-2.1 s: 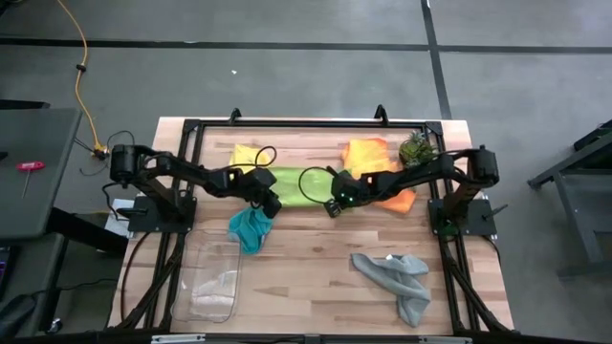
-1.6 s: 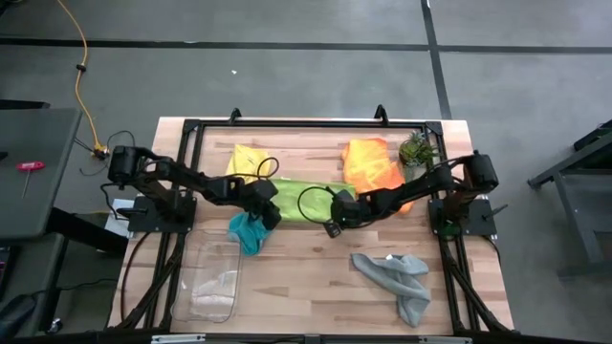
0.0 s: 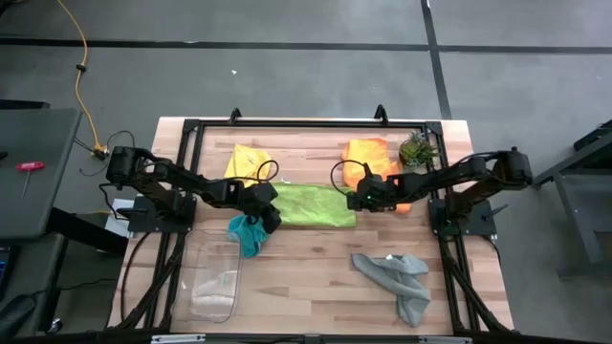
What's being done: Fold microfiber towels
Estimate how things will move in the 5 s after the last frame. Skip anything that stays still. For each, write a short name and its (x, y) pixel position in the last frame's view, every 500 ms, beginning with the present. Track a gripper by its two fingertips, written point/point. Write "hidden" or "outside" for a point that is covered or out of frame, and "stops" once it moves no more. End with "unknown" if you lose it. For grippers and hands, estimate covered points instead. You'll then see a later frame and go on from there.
green microfiber towel: (312, 204) (312, 204) (312, 204) (312, 204) (312, 204) (317, 205) (328, 205) (330, 205) (331, 205) (329, 205) (323, 205)
robot's left gripper: (279, 213)/(279, 213) (279, 213)/(279, 213) (279, 213)/(279, 213) (279, 213)/(279, 213) (279, 213)/(279, 213) (284, 197)/(284, 197) (270, 157)/(270, 157) (263, 147)/(263, 147) (263, 148)/(263, 148) (267, 157)/(267, 157) (282, 188)/(282, 188)
robot's right gripper: (351, 206)/(362, 207) (351, 207)/(361, 208) (352, 206)/(357, 207) (348, 208)/(355, 209) (350, 209)/(354, 209) (362, 211)/(362, 211) (368, 199)/(368, 199) (363, 197)/(363, 197) (363, 197)/(363, 197) (355, 194)/(355, 194) (338, 201)/(338, 201)

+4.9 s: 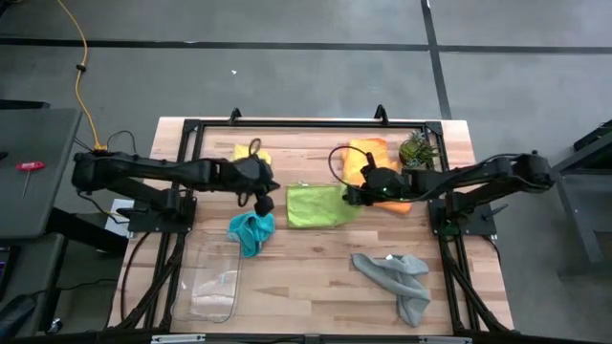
green microfiber towel: (324, 205) (317, 205) (306, 205) (301, 204) (302, 205) (304, 206) stops
robot's left gripper: (280, 187)/(280, 187) (282, 181)/(282, 181) (281, 176)/(281, 176) (275, 196)/(275, 196) (283, 205)/(283, 205) (286, 208)/(286, 208) (287, 208)/(287, 208) (284, 196)/(284, 196) (285, 170)/(285, 170) (288, 182)/(288, 182) (296, 188)/(296, 188)
robot's right gripper: (343, 199)/(343, 199) (323, 202)/(323, 202) (307, 200)/(307, 200) (308, 200)/(308, 200) (312, 202)/(312, 202) (304, 197)/(304, 197) (304, 197)/(304, 197) (301, 197)/(305, 197) (326, 191)/(334, 186) (326, 193)/(333, 186) (358, 181)/(359, 179)

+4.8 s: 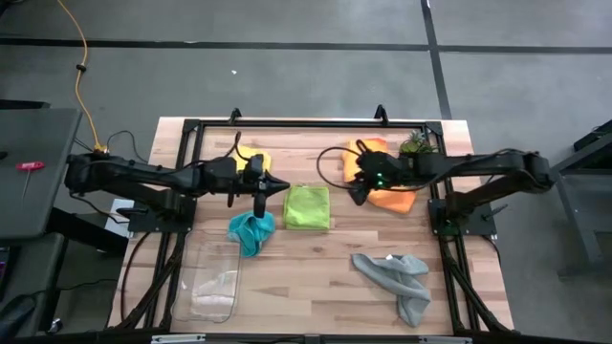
green microfiber towel: (307, 207) (307, 207) (307, 207) (307, 207) (307, 207) (307, 208) (306, 200) (303, 179) (298, 168) (295, 159) (292, 150)
robot's left gripper: (290, 186)/(290, 186) (307, 197)/(307, 197) (315, 209)/(315, 209) (315, 210)/(315, 210) (315, 198)/(315, 198) (314, 208)/(314, 208) (312, 205)/(312, 205) (308, 175)/(308, 175) (302, 171)/(302, 171) (297, 153)/(297, 153) (307, 141)/(307, 141)
robot's right gripper: (349, 184)/(354, 177) (366, 184)/(366, 184) (372, 178)/(372, 178) (372, 170)/(372, 170) (379, 162)/(379, 162) (392, 158)/(392, 158) stops

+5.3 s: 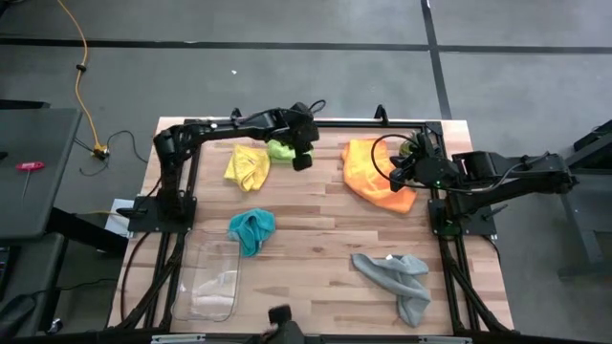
teal microfiber towel: (251, 231) (251, 231) (251, 231) (251, 231) (251, 231) (251, 231) (251, 231) (252, 230) (258, 222) (278, 206) (288, 206)
robot's left gripper: (313, 150)/(313, 150) (302, 186)/(302, 186) (288, 205)/(287, 211) (272, 172)/(275, 184) (271, 187)/(272, 198) (270, 194)/(271, 206) (255, 208)/(254, 219) (253, 213)/(253, 221) (275, 194)/(275, 194) (292, 193)/(292, 193) (310, 201)/(310, 201)
robot's right gripper: (390, 159)/(390, 159) (385, 163)/(385, 162) (372, 168)/(372, 168) (325, 179)/(325, 179) (304, 180)/(304, 180) (348, 168)/(348, 168) (352, 167)/(352, 167) (351, 168)/(351, 168) (351, 166)/(351, 166) (349, 171)/(349, 171) (330, 200)/(332, 194)

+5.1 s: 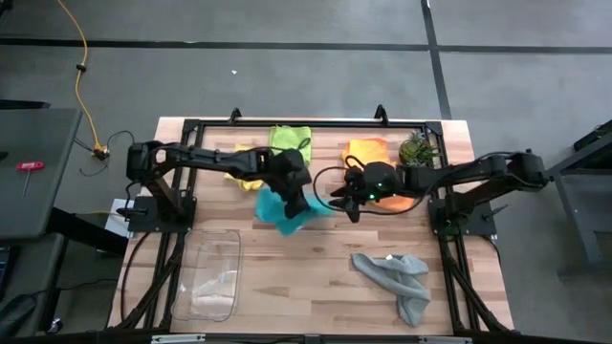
teal microfiber towel: (290, 207) (295, 215) (296, 216) (298, 217) (299, 218) (300, 218) (301, 218) (302, 218) (302, 218) (303, 217) (306, 214)
robot's left gripper: (309, 209)/(309, 209) (311, 208)/(311, 208) (315, 211)/(315, 211) (316, 211)/(316, 211) (316, 210)/(316, 210) (317, 210)/(317, 210) (317, 210)/(317, 210) (318, 210)/(318, 210) (318, 210)/(318, 210) (318, 209)/(318, 209) (315, 188)/(317, 192)
robot's right gripper: (329, 203)/(331, 196) (332, 208)/(334, 201) (335, 231)/(336, 222) (330, 218)/(331, 209) (339, 204)/(342, 196) (339, 214)/(342, 205) (336, 207)/(338, 199) (337, 210)/(340, 203) (342, 211)/(345, 205) (342, 205)/(343, 205) (347, 196)/(347, 196)

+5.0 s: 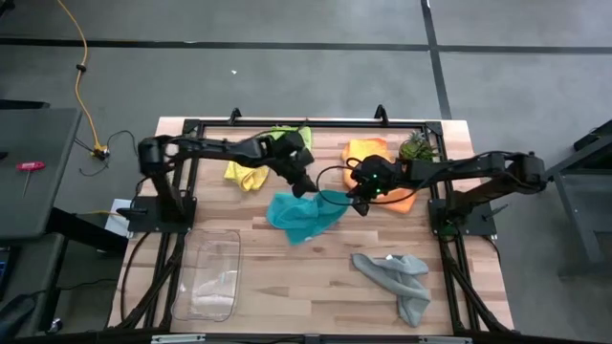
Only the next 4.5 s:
teal microfiber towel: (306, 214) (308, 213) (309, 212) (309, 212) (309, 211) (310, 208) (316, 191) (309, 178) (309, 202) (311, 219)
robot's left gripper: (315, 188)/(317, 192) (315, 205)/(314, 215) (319, 222)/(319, 231) (318, 214)/(319, 223) (318, 216)/(318, 221) (317, 215)/(317, 215) (280, 138)/(280, 138) (270, 138)/(270, 138) (269, 213)/(269, 213) (274, 215)/(274, 215)
robot's right gripper: (347, 196)/(347, 196) (348, 191)/(348, 191) (347, 190)/(347, 190) (347, 190)/(347, 190) (347, 190)/(347, 190) (345, 188)/(345, 188) (347, 154)/(347, 154) (348, 154)/(348, 154) (351, 225)/(351, 225) (353, 221)/(353, 221)

